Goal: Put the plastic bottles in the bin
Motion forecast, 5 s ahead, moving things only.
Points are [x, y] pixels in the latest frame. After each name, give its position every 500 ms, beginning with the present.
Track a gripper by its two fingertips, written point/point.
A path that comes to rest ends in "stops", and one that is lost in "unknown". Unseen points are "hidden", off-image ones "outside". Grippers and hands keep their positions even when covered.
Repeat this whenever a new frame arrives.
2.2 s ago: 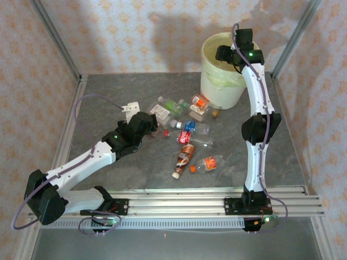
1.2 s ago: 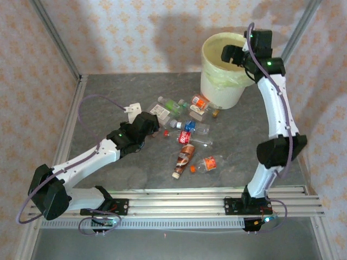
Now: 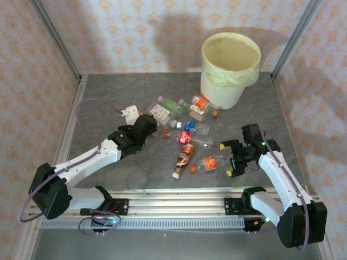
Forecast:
clear bottle with orange cap and orange label: [208, 164] [208, 164] [208, 165] [212, 164] [222, 147] [224, 110] [220, 79] [227, 61] [234, 43] hidden hidden
robot's left gripper: [128, 125]/[148, 118] [128, 126]/[148, 119] [129, 128]/[148, 121] [129, 128]/[148, 121] [130, 129]/[149, 122] [131, 130]/[150, 122] [135, 133]/[154, 126] [139, 137]/[157, 131] [154, 143]/[173, 145] [165, 153]/[184, 160] [171, 157]/[188, 166]
robot's right gripper: [222, 150]/[227, 170] [216, 156]/[220, 175] [213, 156]/[217, 170] [217, 155]/[220, 165] [230, 139]/[237, 148] [232, 99]/[239, 107] [230, 64]/[234, 73] [244, 39]/[248, 48] [245, 34]/[249, 43] [242, 36]/[247, 53] [241, 36]/[249, 55]

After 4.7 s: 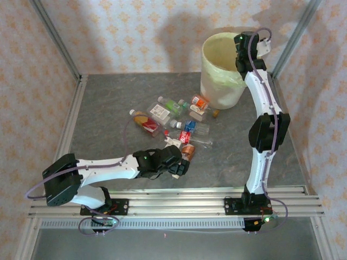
brown coffee bottle: [183, 160] [183, 160] [183, 160] [184, 160] [184, 160] [180, 155] [175, 138] [170, 117] [179, 112] [183, 111] [188, 110]
robot's left gripper: [167, 155]/[185, 163] [174, 160]/[191, 170] [173, 160]/[188, 169] [173, 161]/[184, 167] [176, 162]/[184, 166] [175, 159]/[181, 162] [173, 141]/[179, 142] [171, 122]/[176, 122] [182, 120]/[186, 120] [186, 119]/[190, 119] [187, 119]/[191, 119]
robot's right gripper: [243, 38]/[248, 56] [242, 29]/[254, 47] [235, 70]/[253, 79] [232, 99]/[250, 106] [232, 100]/[248, 108] [229, 101]/[245, 109] [217, 106]/[232, 111] [200, 102]/[213, 106] [180, 99]/[189, 100] [178, 103]/[186, 103] [181, 102]/[186, 103]

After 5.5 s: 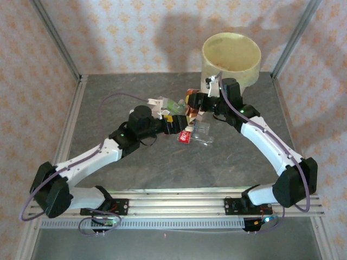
brown coffee bottle: [192, 108] [203, 92] [214, 60] [229, 39] [239, 49] [237, 66] [237, 72] [237, 73] hidden hidden hidden
robot's left gripper: [175, 117]/[189, 118] [146, 117]/[164, 112] [130, 126]/[148, 117] [123, 129]/[141, 120] [121, 131]/[140, 122] [122, 133]/[141, 122] [122, 135]/[140, 124] [128, 135]/[145, 125] [141, 129]/[157, 119] [143, 132]/[158, 123] [145, 132]/[159, 125]
robot's right gripper: [188, 99]/[195, 100] [201, 80]/[209, 82] [214, 47]/[222, 50] [234, 27]/[242, 30] [239, 38]/[248, 39] [235, 52]/[247, 53] [236, 47]/[253, 50] [231, 54]/[253, 57] [230, 67]/[253, 70] [228, 70]/[250, 73] [227, 72]/[249, 75]

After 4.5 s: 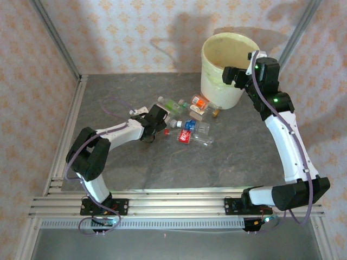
amber tea bottle with red label: [146, 122] [146, 122] [145, 121] [144, 111] [164, 105] [178, 106] [187, 111] [197, 116] [212, 91] [231, 53] [239, 37]
robot's left gripper: [143, 131]/[158, 123] [144, 132]/[158, 125] [147, 130]/[159, 124] [142, 125]/[155, 122] [158, 117]/[170, 118] [177, 118]/[187, 123] [187, 128]/[197, 136] [191, 129]/[202, 137] [190, 125]/[205, 138] [164, 110]/[184, 113] [159, 113]/[179, 110]
robot's right gripper: [228, 70]/[251, 73] [227, 71]/[249, 74] [223, 75]/[245, 77] [213, 84]/[231, 86] [199, 88]/[214, 92] [183, 97]/[196, 103] [186, 100]/[197, 106] [190, 103]/[198, 108] [199, 93]/[207, 98] [229, 36]/[238, 43] [243, 15]/[250, 24]

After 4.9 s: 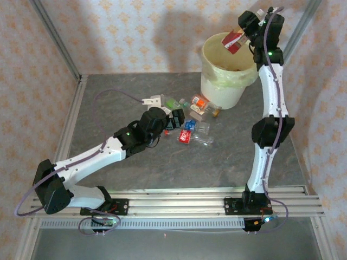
amber tea bottle with red label: [242, 33] [229, 51] [219, 65] stops
clear square bottle with white label: [163, 113] [163, 113] [163, 113] [163, 113] [163, 112] [163, 112] [163, 111] [153, 115] [144, 119] stops
robot's left gripper: [160, 113]/[180, 110] [151, 116]/[171, 111] [145, 116]/[165, 109] [140, 122]/[159, 114] [134, 119]/[152, 109] [150, 110]/[166, 100] [159, 110]/[175, 102] [141, 116]/[158, 108] [124, 120]/[142, 112] [130, 114]/[146, 104] [132, 115]/[147, 105]
robot's right gripper: [243, 15]/[250, 24] [232, 29]/[242, 36] [229, 32]/[243, 40] [225, 33]/[241, 39] [216, 85]/[231, 91] [222, 97]/[237, 104] [222, 101]/[237, 108] [220, 102]/[234, 110] [219, 101]/[232, 110] stops

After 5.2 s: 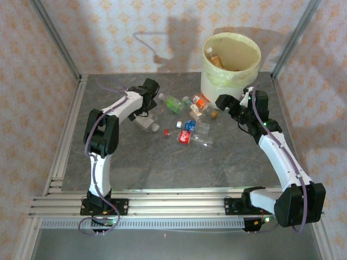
clear square bottle with white label: [144, 119] [144, 119] [143, 119] [143, 119] [148, 111] [162, 97] [165, 96] [164, 96] [169, 94] [188, 77] [214, 54]
robot's left gripper: [132, 115]/[147, 106] [130, 114]/[145, 105] [130, 116]/[145, 107] [133, 119]/[146, 113] [134, 104]/[148, 96] [153, 93]/[167, 86] [156, 93]/[169, 86] [156, 92]/[169, 85] [158, 93]/[172, 85] [121, 95]/[134, 82] [106, 122]/[122, 107]
robot's right gripper: [218, 100]/[231, 109] [218, 100]/[231, 109] [219, 100]/[232, 109] [219, 100]/[232, 109] [208, 103]/[220, 108] [171, 114]/[184, 110] [158, 106]/[170, 102] [159, 104]/[167, 102] [164, 104]/[173, 101] [183, 93]/[193, 91] [213, 47]/[224, 49]

